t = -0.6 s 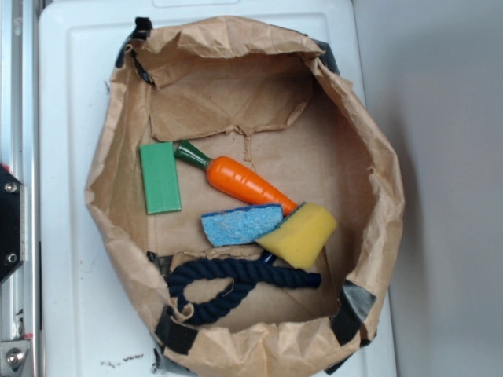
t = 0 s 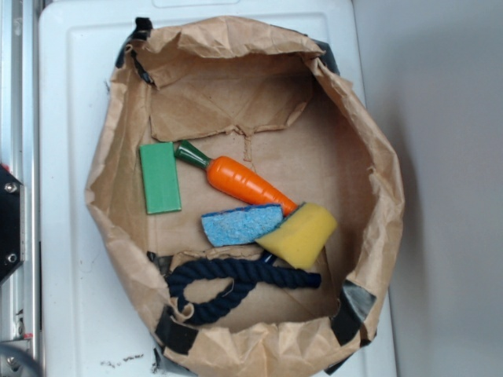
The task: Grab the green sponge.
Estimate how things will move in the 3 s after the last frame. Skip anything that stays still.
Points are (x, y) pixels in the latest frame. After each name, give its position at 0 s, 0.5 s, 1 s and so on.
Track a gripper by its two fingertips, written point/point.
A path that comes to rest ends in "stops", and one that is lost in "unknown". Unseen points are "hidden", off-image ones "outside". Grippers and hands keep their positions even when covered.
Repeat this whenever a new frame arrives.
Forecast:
black robot gripper: outside outside (281, 297)/(292, 169) (294, 284)/(304, 169) (308, 271)/(316, 169) (308, 269)/(312, 184) (305, 265)/(305, 196)

